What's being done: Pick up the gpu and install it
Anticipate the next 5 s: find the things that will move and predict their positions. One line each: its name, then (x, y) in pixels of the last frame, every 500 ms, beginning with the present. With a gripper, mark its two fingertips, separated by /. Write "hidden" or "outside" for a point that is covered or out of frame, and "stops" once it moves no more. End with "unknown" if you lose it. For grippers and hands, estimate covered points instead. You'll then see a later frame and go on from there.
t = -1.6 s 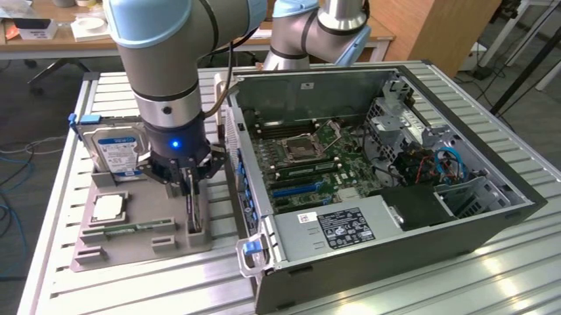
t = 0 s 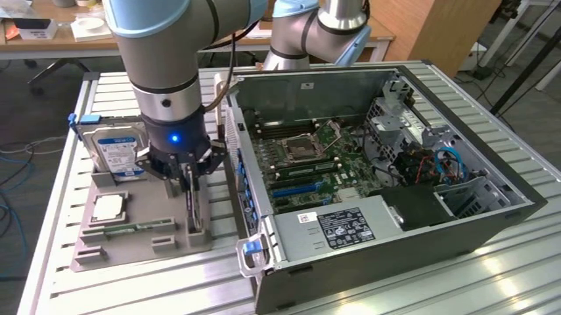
black graphics card: (192, 194) (191, 190) (190, 186) (189, 180) (187, 175) (186, 169) (185, 162) (184, 154) (183, 146) (182, 139) (181, 133)
gripper: (197, 189)/(187, 190) (196, 186)/(187, 187) (196, 181)/(186, 183) (195, 177)/(185, 178) (194, 171)/(184, 172) (193, 165)/(182, 166) (192, 158)/(181, 159) (190, 150)/(179, 151) (189, 142)/(177, 143) (188, 133)/(176, 134) (186, 125)/(174, 126)

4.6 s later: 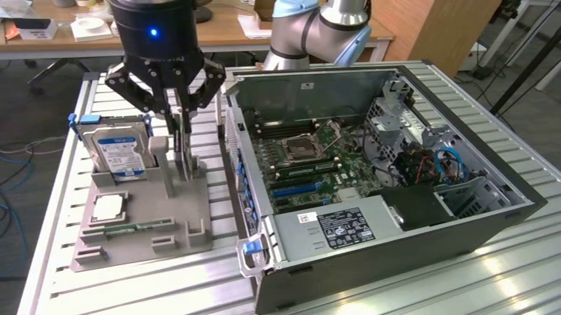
black graphics card: (181, 137) (180, 132) (180, 129) (181, 129) (181, 129) (183, 128) (184, 126) (182, 117) (180, 109) (179, 100) (180, 99)
gripper: (187, 131)/(175, 132) (186, 125)/(174, 126) (186, 125)/(174, 126) (186, 125)/(174, 126) (187, 124)/(175, 126) (190, 124)/(178, 125) (190, 122)/(178, 123) (189, 114)/(176, 115) (188, 104)/(174, 105) (186, 97)/(173, 98) (186, 97)/(173, 97)

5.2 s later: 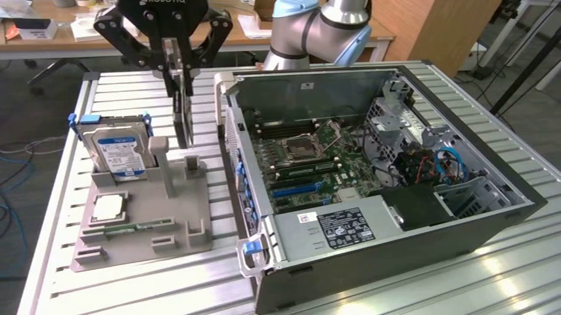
black graphics card: (181, 99) (195, 98) (212, 97) (231, 96) (250, 94) (264, 94) (278, 94) (293, 93) (307, 93) (314, 92) (321, 92)
gripper: (187, 96)/(174, 97) (199, 96)/(186, 96) (215, 94)/(203, 95) (232, 93)/(220, 94) (249, 91)/(237, 92) (265, 90)/(254, 91) (281, 89)/(270, 89) (296, 87)/(285, 88) (309, 86)/(299, 87) (321, 85)/(311, 86) (330, 84)/(320, 85)

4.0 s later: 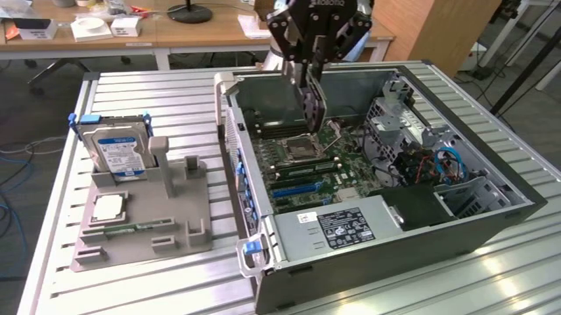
black graphics card: (307, 93) (314, 92) (321, 92) (328, 91) (334, 91) (338, 91) (343, 90) stops
gripper: (309, 86)/(299, 87) (321, 85)/(311, 86) (330, 84)/(320, 85) (334, 84)/(324, 84) (337, 83)/(327, 84) (342, 83)/(332, 84) (348, 83)/(338, 83) stops

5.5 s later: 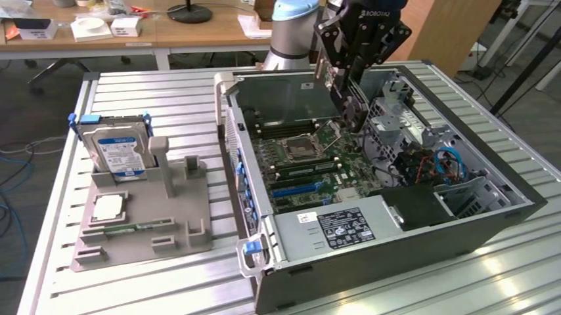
gripper: (349, 88)/(339, 89) (349, 88)/(339, 89) (349, 88)/(339, 89) (348, 90)/(338, 91) (347, 94)/(337, 95) (345, 98)/(336, 99) stops

